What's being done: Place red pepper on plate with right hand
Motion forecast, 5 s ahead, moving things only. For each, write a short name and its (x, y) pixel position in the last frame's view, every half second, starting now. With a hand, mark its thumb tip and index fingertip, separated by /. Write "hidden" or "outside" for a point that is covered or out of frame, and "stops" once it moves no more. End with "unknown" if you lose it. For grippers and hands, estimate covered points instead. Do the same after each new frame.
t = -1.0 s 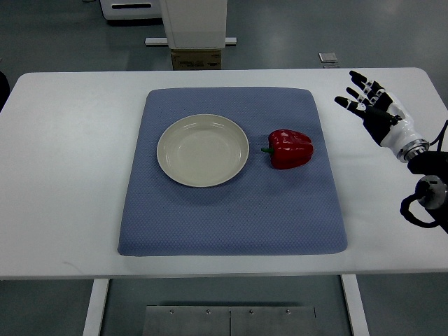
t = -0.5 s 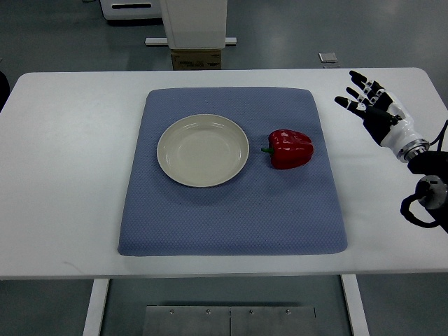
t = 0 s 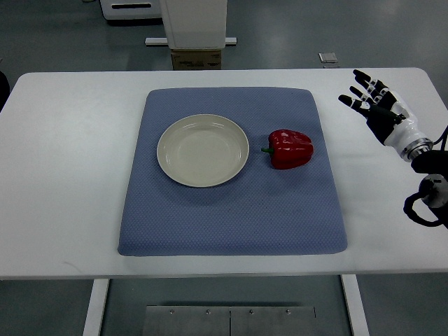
right robot hand: (339, 97)/(354, 71) (351, 98)/(368, 74) (345, 97)/(361, 70) (338, 97)/(354, 66) (315, 114)/(321, 67) (295, 144)/(286, 94) (288, 159)/(274, 110) (279, 165)/(265, 119) (282, 170)/(268, 125) (282, 174)/(269, 131) (278, 164)/(268, 125)

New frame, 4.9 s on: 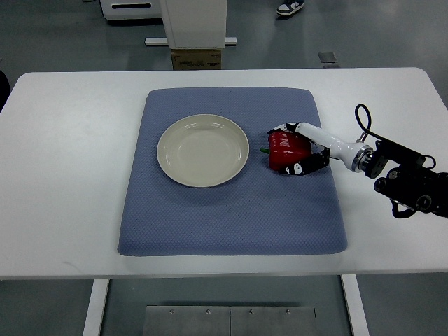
red bell pepper: (288, 150) (285, 117) (227, 116) (203, 127) (205, 141) (210, 147) stops
right robot hand: (279, 171)/(268, 132) (274, 139)/(265, 98) (217, 139)/(205, 97) (193, 150)/(181, 108) (196, 163)/(183, 122) (202, 169)/(189, 129) (205, 170)/(191, 125) (208, 153)/(200, 108) (244, 121)/(251, 81) (278, 102)/(296, 72) (297, 95)/(318, 72)

